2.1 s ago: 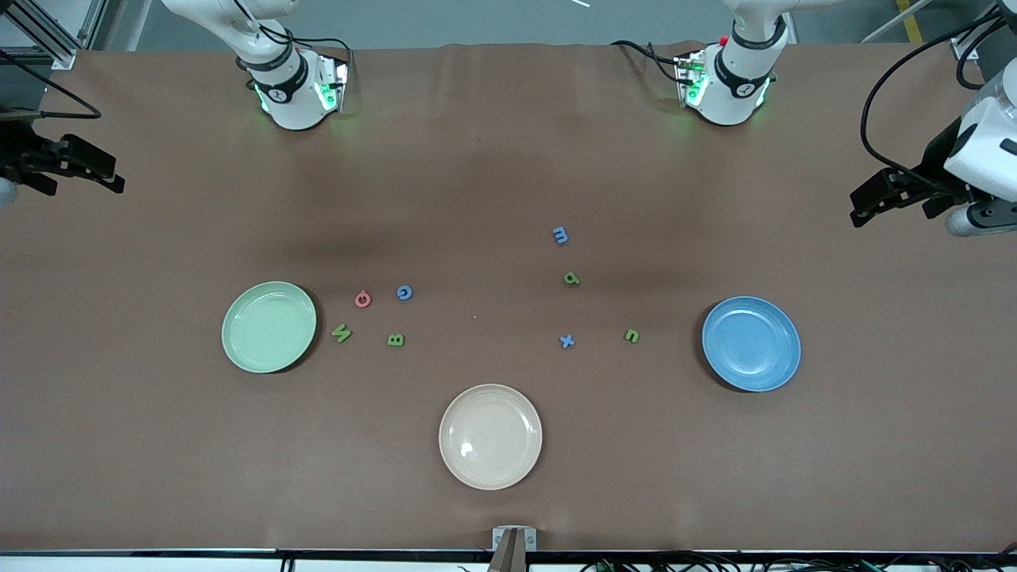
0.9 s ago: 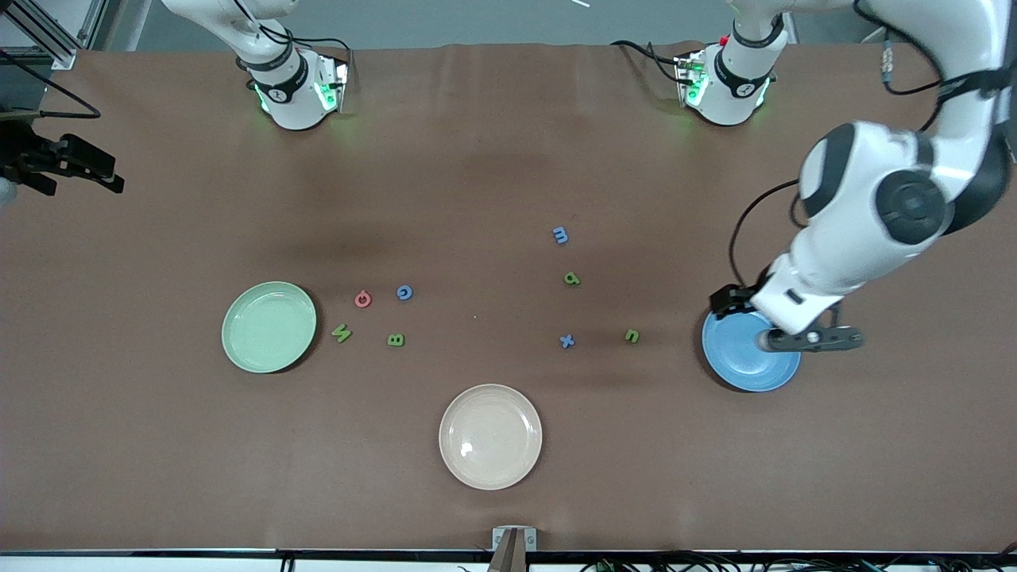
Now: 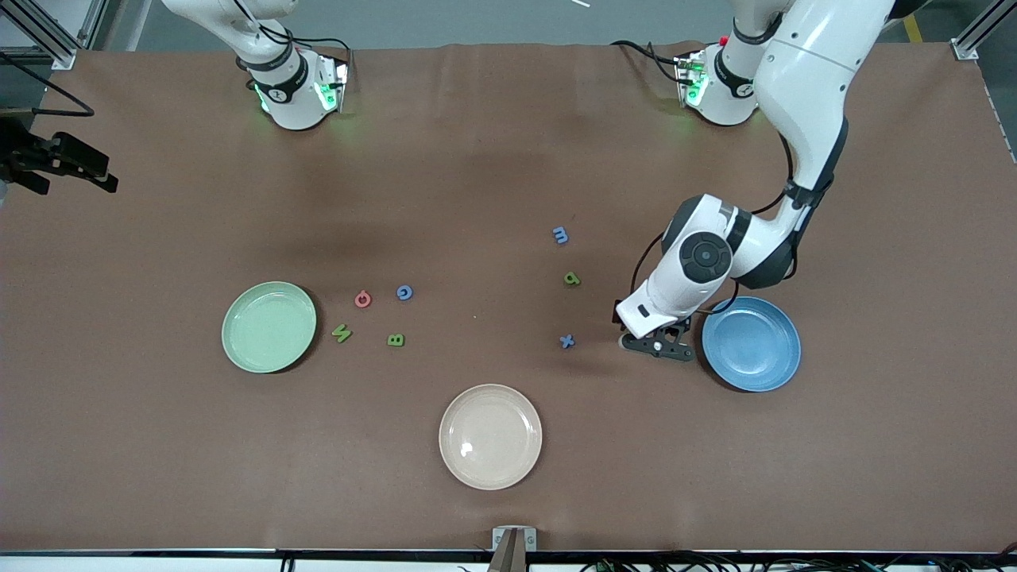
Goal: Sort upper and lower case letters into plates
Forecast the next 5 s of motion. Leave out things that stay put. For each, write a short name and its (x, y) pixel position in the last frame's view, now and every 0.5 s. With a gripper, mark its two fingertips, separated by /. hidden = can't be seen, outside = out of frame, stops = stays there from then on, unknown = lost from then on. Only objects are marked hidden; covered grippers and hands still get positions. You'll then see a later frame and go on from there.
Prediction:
robot's left gripper: (623, 328)/(653, 334) (624, 329)/(649, 335) (623, 336)/(642, 340) (655, 354)/(667, 356) (738, 362)/(750, 362) (716, 347)/(754, 348) (595, 338)/(638, 333) (550, 343)/(584, 333) (554, 342)/(578, 334) (560, 341)/(574, 336) (608, 353)/(618, 348)
robot's right gripper: (52, 190)/(114, 187) (62, 217)/(123, 215) (134, 304)/(185, 307) (266, 331)/(307, 349) (346, 343)/(380, 365) (378, 337)/(408, 358) (376, 335)/(409, 348) (383, 335)/(412, 338) (389, 335)/(413, 337) (386, 340)/(403, 341) (347, 337)/(363, 338)

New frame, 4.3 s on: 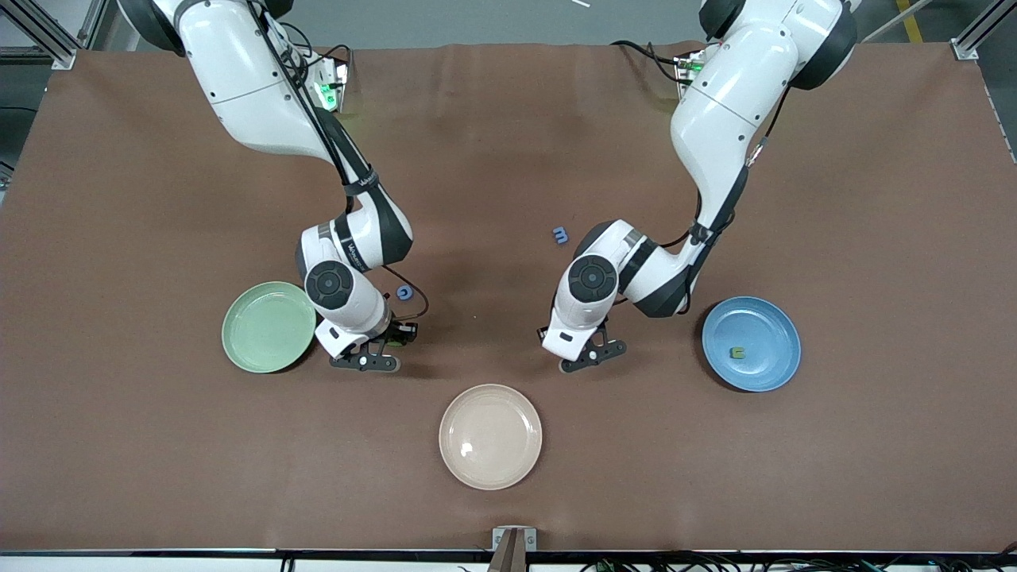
robot's left gripper: (556, 341)/(577, 334) (581, 349)/(592, 344) (690, 350)/(701, 345) (722, 338)/(737, 330) (680, 331)/(718, 311) (593, 306)/(623, 285) (562, 289)/(584, 270) (563, 285)/(579, 270) (574, 293)/(582, 285) (645, 331)/(652, 322) (731, 347)/(739, 338)
robot's right gripper: (387, 339)/(406, 340) (368, 341)/(383, 342) (275, 325)/(291, 324) (262, 311)/(276, 309) (258, 312)/(283, 309) (281, 313)/(322, 320) (331, 318)/(363, 341) (333, 324)/(359, 351) (331, 325)/(355, 349) (336, 329)/(351, 344) (338, 328)/(347, 337)

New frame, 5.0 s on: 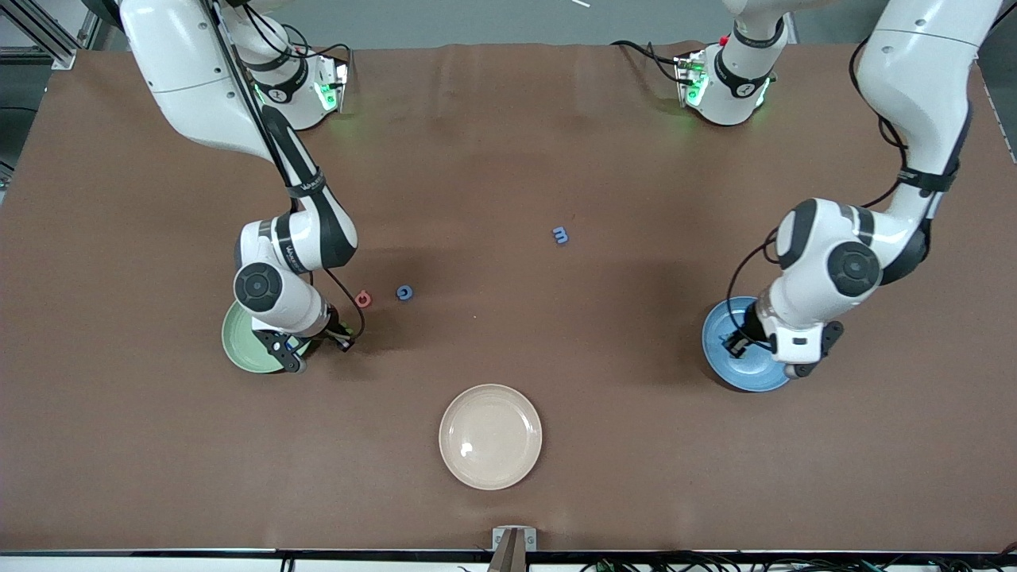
blue lowercase letter m: (559, 235) (559, 235) (559, 235) (559, 235) hidden hidden hidden hidden hidden hidden (761, 329)
green uppercase letter N: (342, 332) hidden hidden hidden hidden hidden (292, 321) hidden hidden (292, 321) (292, 321)
robot's left gripper: (729, 347)/(737, 338) (746, 346)/(764, 327) (661, 304)/(694, 284) (595, 261)/(628, 248) (548, 235)/(577, 224) (552, 240)/(573, 230) (552, 240)/(570, 231) (555, 241)/(565, 236) (624, 298)/(633, 291) (725, 337)/(734, 329) (758, 347)/(779, 331)
robot's right gripper: (338, 328)/(348, 338) (294, 325)/(306, 333) (285, 321)/(297, 327) (279, 317)/(303, 327) (293, 306)/(330, 322) (340, 299)/(376, 315) (345, 295)/(378, 309) (356, 298)/(372, 305) (354, 297)/(367, 303) (268, 317)/(283, 321) (238, 332)/(252, 335)

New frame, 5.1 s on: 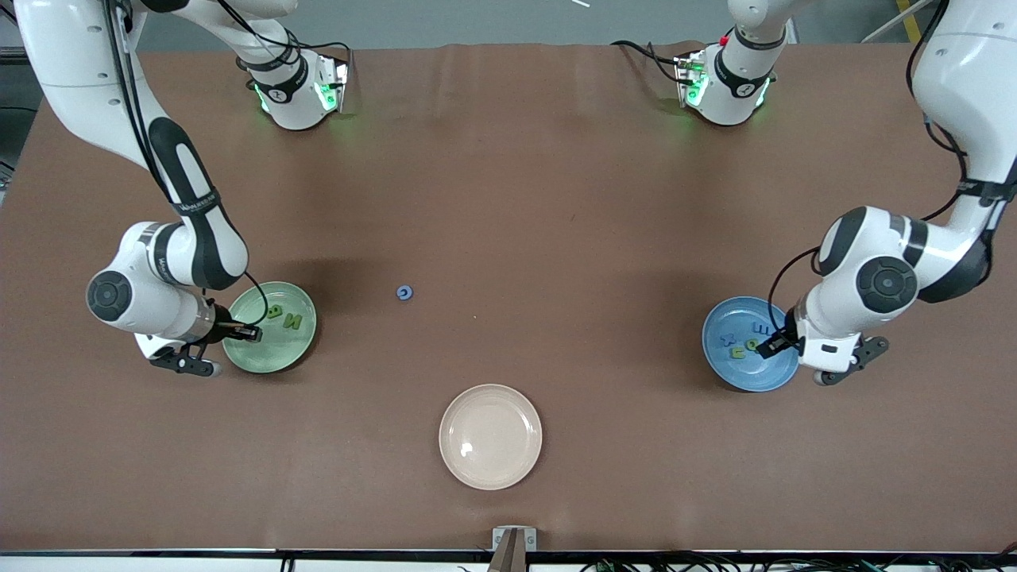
robot's left gripper: (766, 349)/(795, 330) (831, 335)/(888, 314) (841, 269)/(911, 254) (881, 229)/(953, 218) (871, 207)/(942, 199) (872, 198)/(942, 189) (880, 198)/(950, 189) stops
robot's right gripper: (245, 334)/(259, 337) (245, 334)/(266, 338) (296, 313)/(334, 328) (372, 286)/(406, 305) (391, 281)/(422, 297) (398, 287)/(416, 296) (389, 294)/(402, 300) (289, 327)/(304, 331) (249, 338)/(264, 341) (260, 343)/(275, 346) (255, 344)/(283, 349)

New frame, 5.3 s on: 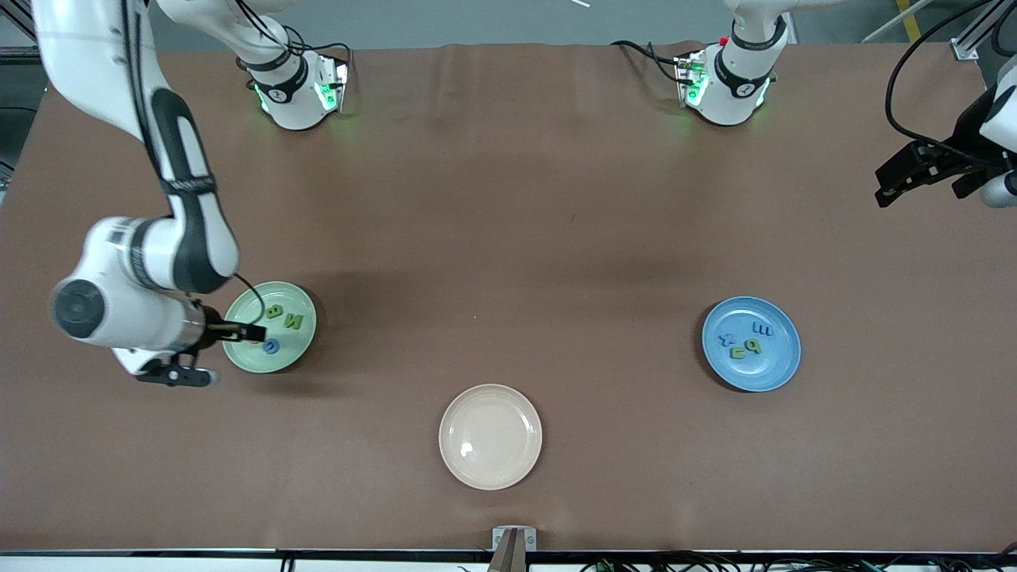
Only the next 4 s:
robot's left gripper: (881, 202)/(952, 194) (868, 220)/(936, 212) (873, 209)/(942, 201) (877, 208)/(947, 199) (878, 209)/(948, 200) (879, 208)/(949, 200) (878, 207)/(947, 199) (859, 190)/(925, 184) (857, 181)/(924, 175)
robot's right gripper: (217, 332)/(261, 335) (117, 291)/(173, 292) (79, 300)/(139, 302) (66, 276)/(129, 278) (58, 254)/(119, 253) (56, 226)/(117, 226) (44, 202)/(108, 201) (46, 195)/(110, 193) (47, 177)/(111, 175)

